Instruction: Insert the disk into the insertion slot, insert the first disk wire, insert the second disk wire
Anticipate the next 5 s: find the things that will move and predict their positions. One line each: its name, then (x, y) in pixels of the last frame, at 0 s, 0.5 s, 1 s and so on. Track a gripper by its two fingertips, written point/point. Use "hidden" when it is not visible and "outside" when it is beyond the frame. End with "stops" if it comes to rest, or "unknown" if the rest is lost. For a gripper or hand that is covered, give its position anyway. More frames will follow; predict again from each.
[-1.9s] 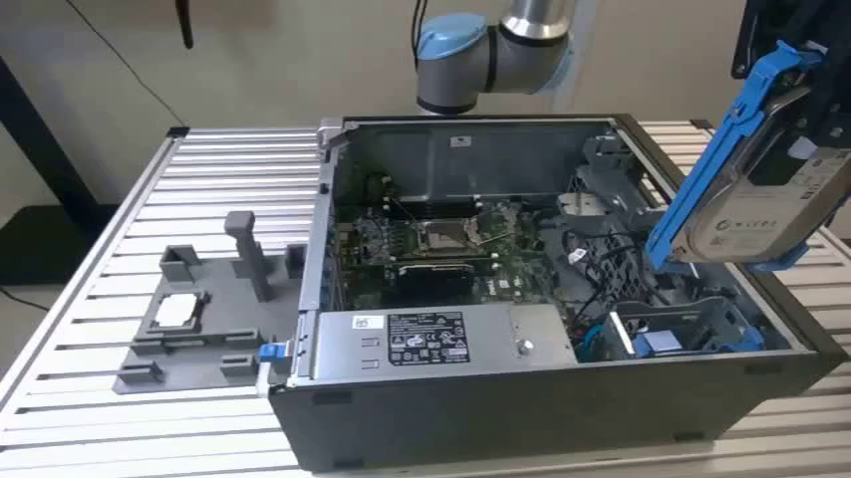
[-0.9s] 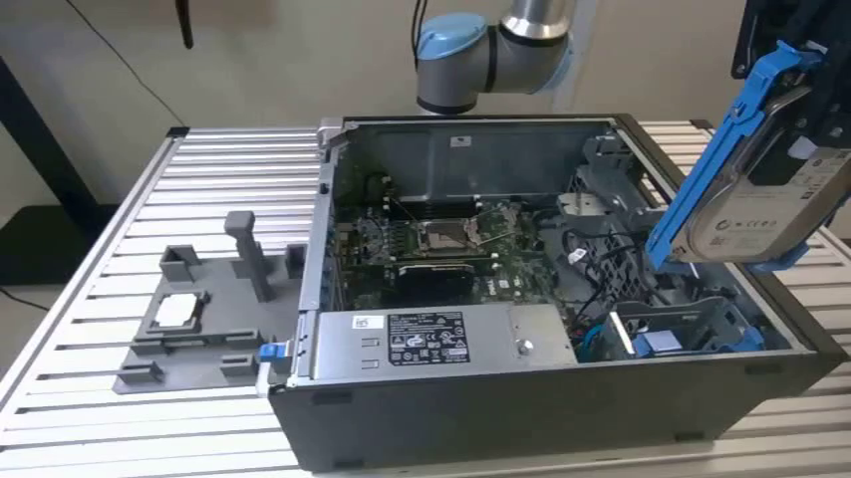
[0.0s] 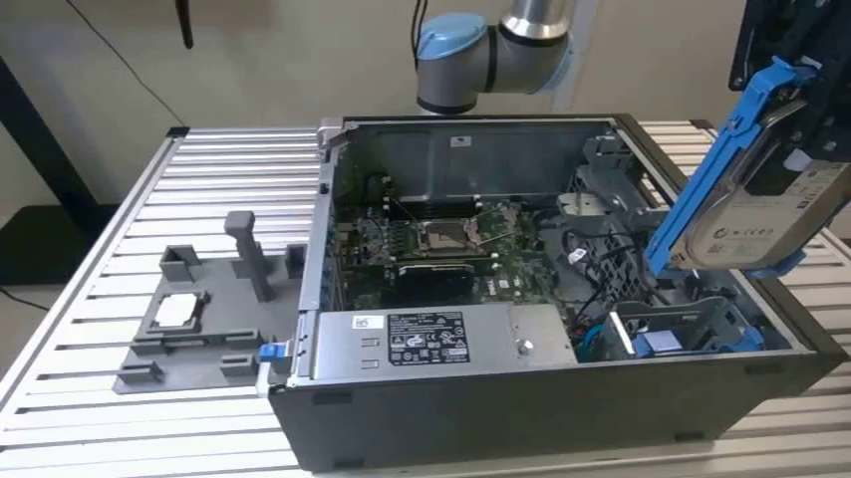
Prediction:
hard disk in blue caddy: (766, 186) (759, 196) (751, 206) (744, 216) (737, 226) (730, 235) (723, 243) (717, 252) (710, 261) (706, 267) (702, 273)
gripper: (737, 168)/(759, 189) (732, 179)/(753, 200) (727, 190)/(749, 211) (722, 200)/(744, 221) (718, 210)/(738, 231) (714, 219)/(734, 241) (709, 228)/(729, 250) (704, 237)/(723, 258) (699, 244)/(717, 266) (693, 248)/(711, 270) (688, 252)/(705, 273)

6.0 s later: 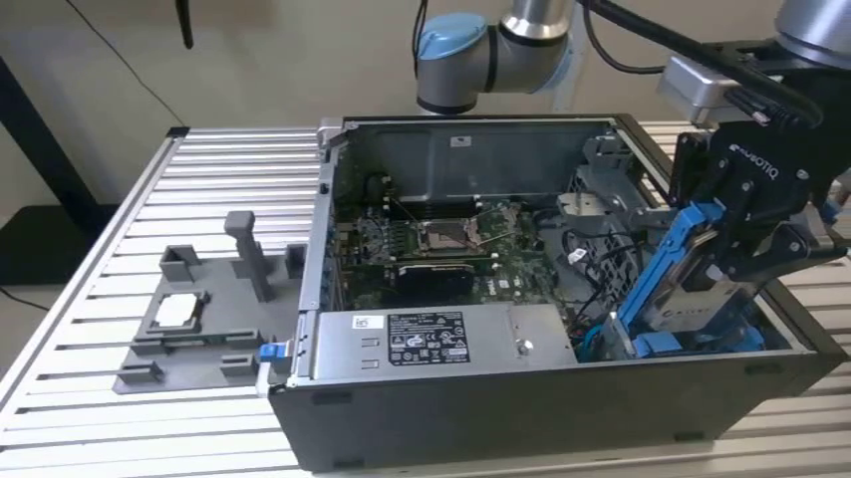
hard disk in blue caddy: (695, 284) (694, 293) (692, 299) (689, 295) (687, 293) (686, 293) (681, 304) (670, 331) (664, 347) stops
gripper: (678, 265)/(694, 286) (678, 257)/(699, 286) (678, 251)/(700, 279) (673, 243)/(695, 275) (674, 246)/(693, 273) (676, 249)/(691, 271) (671, 248)/(686, 270) (672, 240)/(691, 270) (677, 234)/(696, 264) (692, 230)/(713, 260) (707, 226)/(728, 255)

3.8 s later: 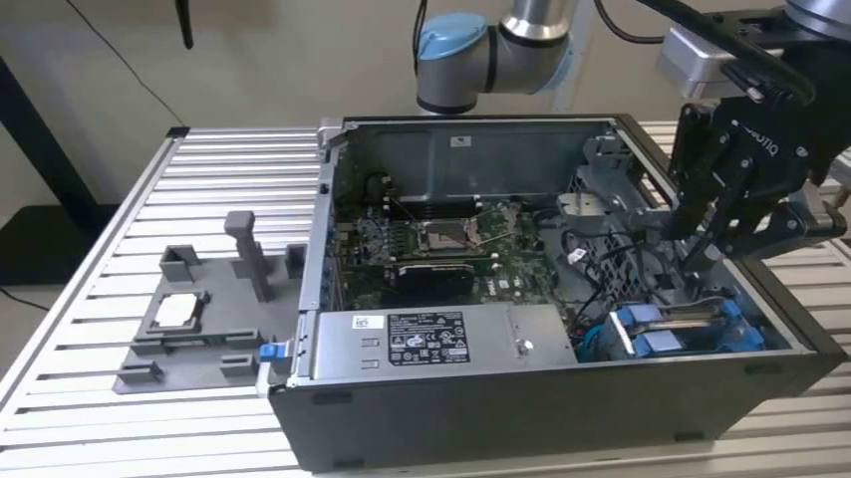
gripper: (673, 237)/(693, 267) (686, 232)/(705, 261) (702, 228)/(723, 257) (709, 225)/(731, 253) (708, 223)/(732, 250) (702, 223)/(727, 250) (708, 233)/(721, 247) (719, 247)/(728, 255) (726, 256)/(735, 264) (719, 257)/(727, 265) (712, 258)/(720, 265)

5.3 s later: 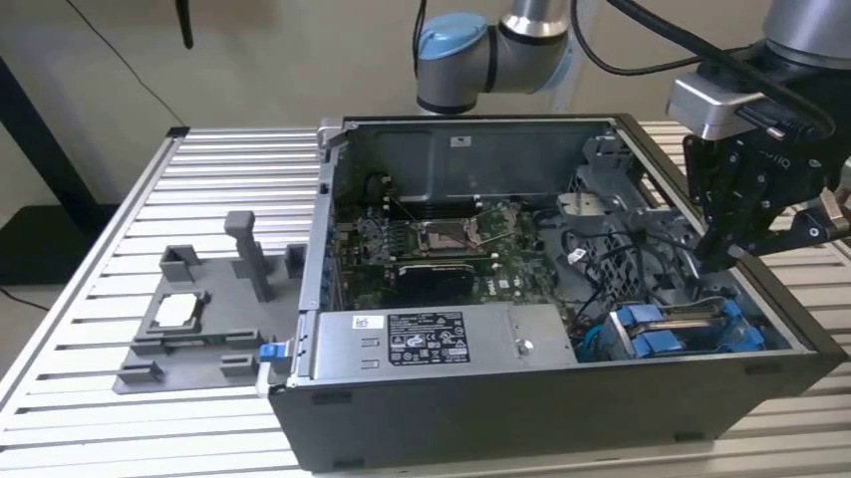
gripper: (709, 257)/(717, 265) (706, 257)/(714, 264) (710, 259)/(718, 267) (712, 262)/(719, 270) (709, 266)/(716, 274) (710, 270)/(717, 278) (710, 273)/(717, 281) (709, 273)/(716, 281) (710, 276)/(717, 284) (709, 281)/(716, 289) (706, 282)/(713, 290)

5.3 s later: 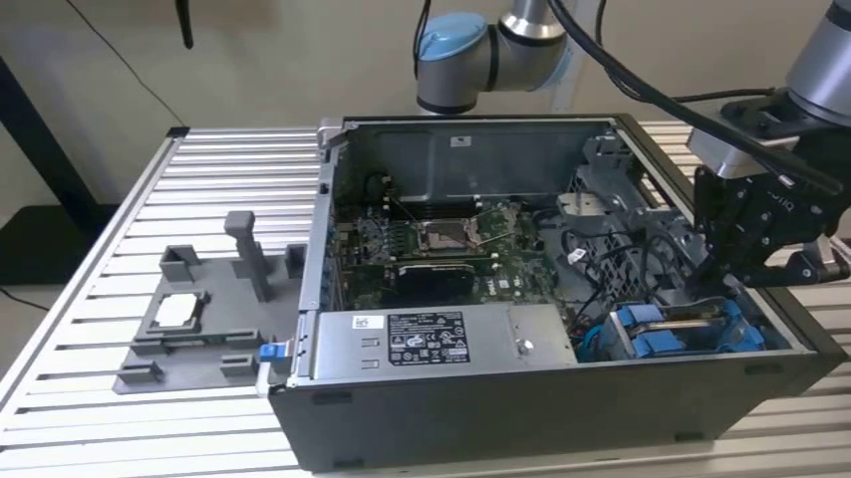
gripper: (706, 283)/(712, 291) (703, 287)/(710, 295) (702, 289)/(709, 298) (703, 292)/(709, 301) (703, 295)/(709, 303) (702, 297)/(708, 305) (700, 299)/(706, 307) (699, 301)/(705, 309) (698, 301)/(706, 311) (701, 292)/(712, 307) (706, 285)/(717, 300)

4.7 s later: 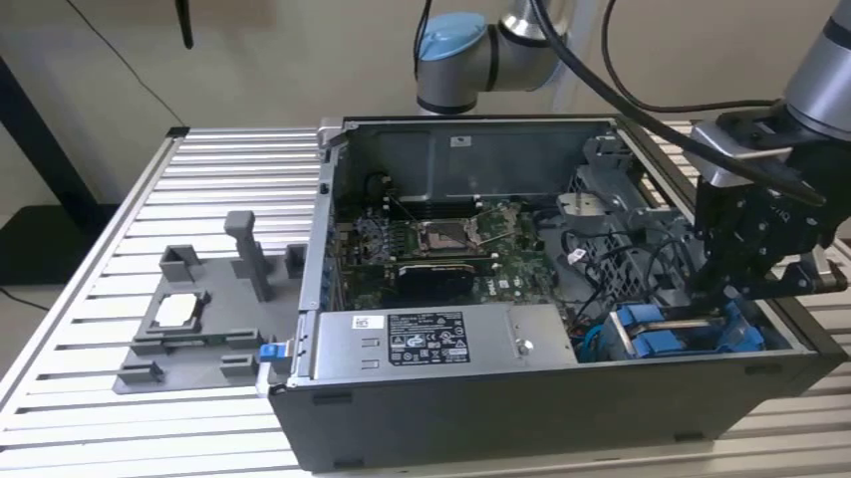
gripper: (703, 289)/(715, 303) (707, 283)/(719, 298) (713, 274)/(725, 289) (718, 266)/(730, 280) (719, 257)/(732, 271) (713, 246)/(725, 259) (707, 236)/(718, 249) (700, 228)/(711, 241) (692, 229)/(703, 241) (680, 229)/(691, 242) (667, 229)/(677, 242)

